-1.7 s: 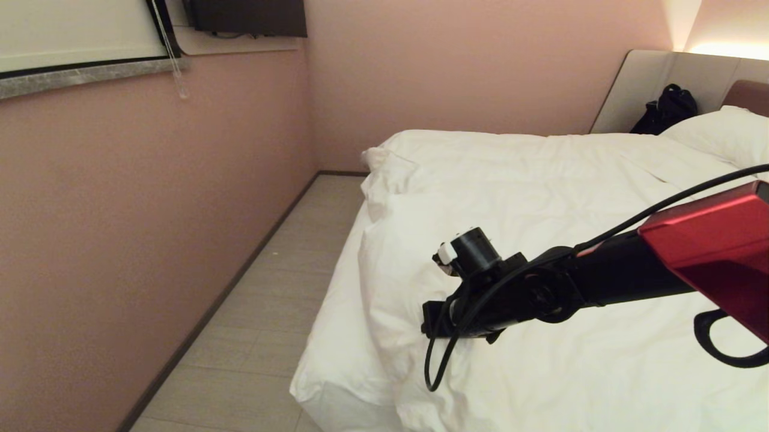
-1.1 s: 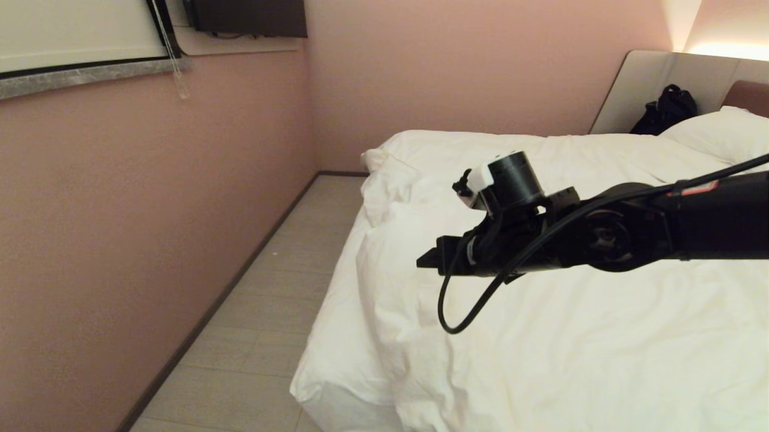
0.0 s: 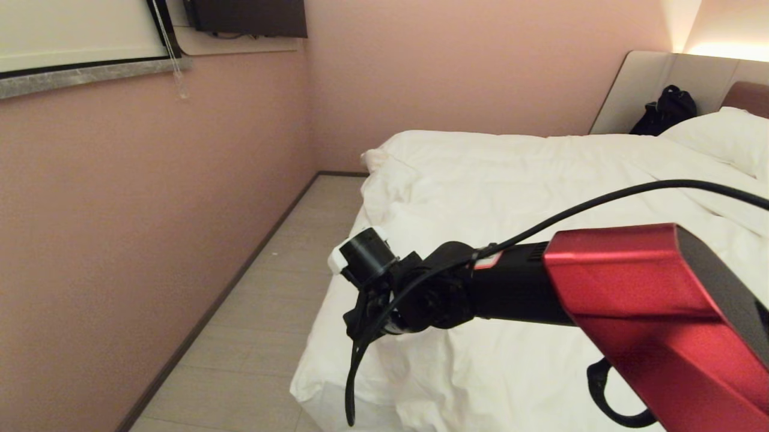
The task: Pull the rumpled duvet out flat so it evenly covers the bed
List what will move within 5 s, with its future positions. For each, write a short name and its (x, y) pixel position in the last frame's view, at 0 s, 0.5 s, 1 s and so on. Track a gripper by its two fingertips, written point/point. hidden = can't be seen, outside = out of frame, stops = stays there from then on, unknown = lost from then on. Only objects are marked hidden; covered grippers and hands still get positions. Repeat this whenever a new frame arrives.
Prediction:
white duvet: (567, 283) (567, 283) (567, 283) (568, 283) (568, 283) (569, 283) (572, 282) (575, 280) (580, 278) (584, 276) (589, 274)
robot's right gripper: (367, 316)/(367, 316) (369, 331)/(372, 329) (358, 356)/(387, 334) (369, 367)/(405, 338) (383, 368)/(419, 337) (393, 370)/(429, 338) (410, 354)/(433, 334) (423, 319)/(424, 318) (460, 287)/(461, 286) (503, 281)/(504, 281) (562, 253)/(563, 253)

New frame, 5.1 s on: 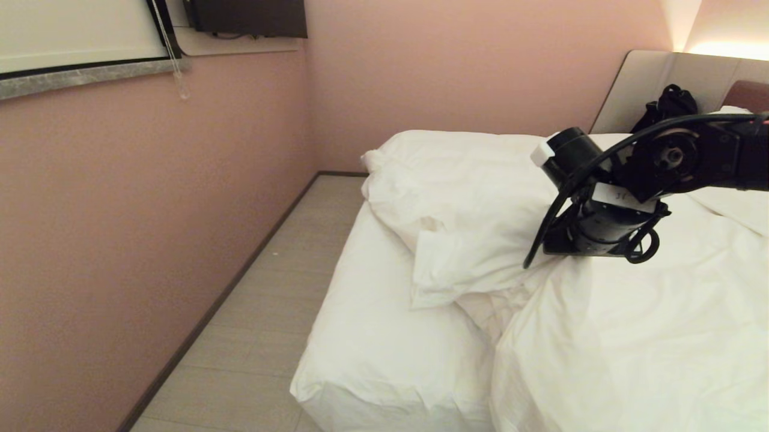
robot's right gripper: (566, 249)/(567, 249) (563, 277)/(564, 277) (536, 320)/(537, 320) (522, 321)/(523, 321) (520, 317)/(521, 317) (513, 318)/(523, 317) (495, 307)/(538, 305) (508, 283)/(559, 284) (594, 269)/(594, 269) (678, 300)/(679, 300) (742, 363)/(742, 364)

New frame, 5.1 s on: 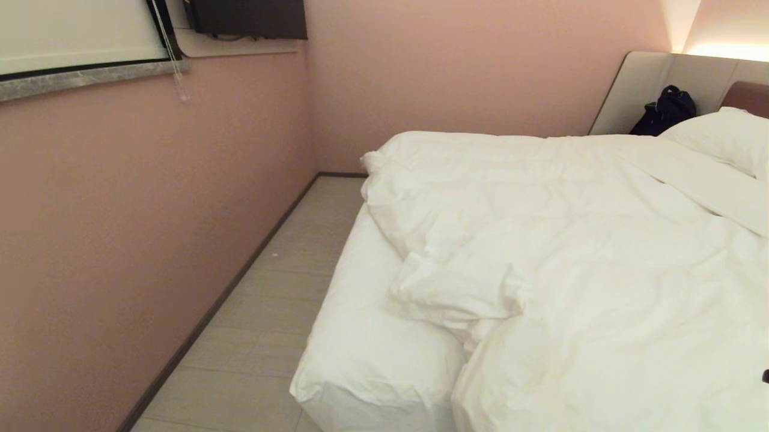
robot's right gripper: (755, 373)/(756, 373) outside outside outside outside outside outside outside stops

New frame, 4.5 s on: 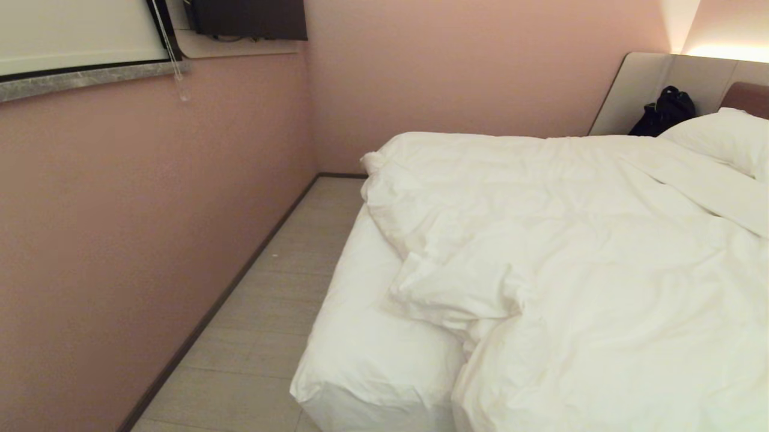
robot's left gripper: outside outside outside outside outside (81, 430)/(83, 431) (154, 383)/(156, 383) (206, 348)/(207, 347) (263, 333)/(264, 333) (292, 316)/(293, 315) (326, 315)/(327, 314)

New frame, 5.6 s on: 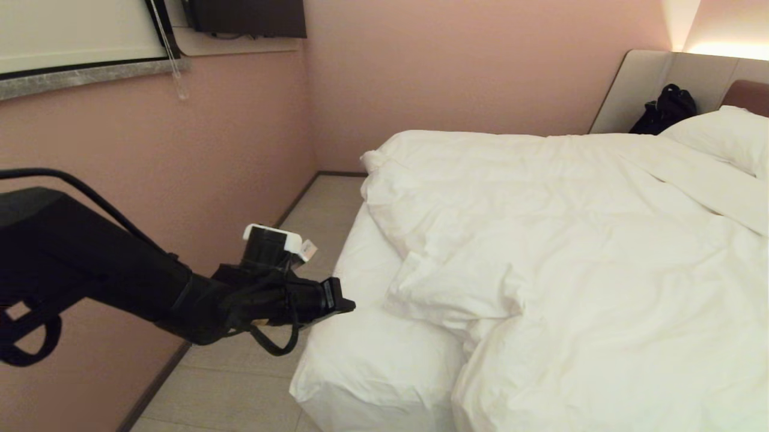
robot's left gripper: (350, 306)/(351, 305) (377, 308)/(378, 308) (393, 304)/(394, 304) (401, 305)/(415, 301) (389, 305)/(420, 304) (386, 294)/(424, 296) (377, 292)/(412, 313) (374, 285)/(404, 316) (379, 279)/(408, 310) (385, 275)/(414, 306) (390, 272)/(419, 302)

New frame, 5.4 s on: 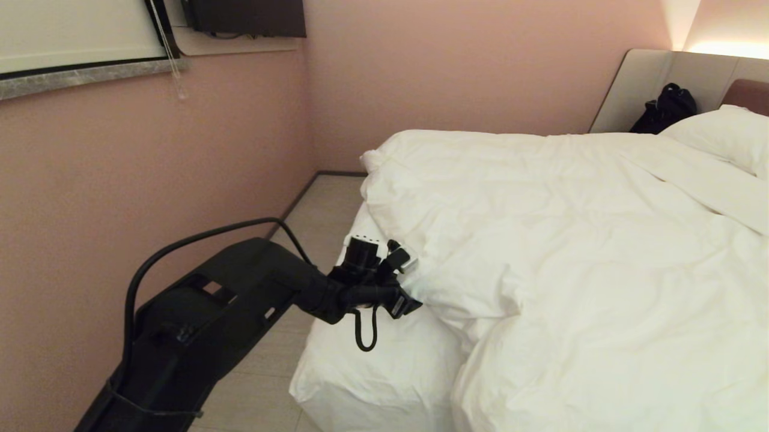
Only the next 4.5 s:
white duvet: (580, 277) (580, 277) (578, 278) (570, 280) (556, 285) (543, 290) (526, 296) (514, 300) (507, 303) (505, 305)
robot's left gripper: (395, 275)/(419, 300) (408, 286)/(410, 287) (405, 282)/(406, 283) (362, 282)/(363, 283) (297, 283)/(299, 283) (245, 301)/(247, 302) (204, 344)/(207, 344) (150, 383)/(153, 383) (122, 423)/(126, 422) (120, 425)/(123, 425)

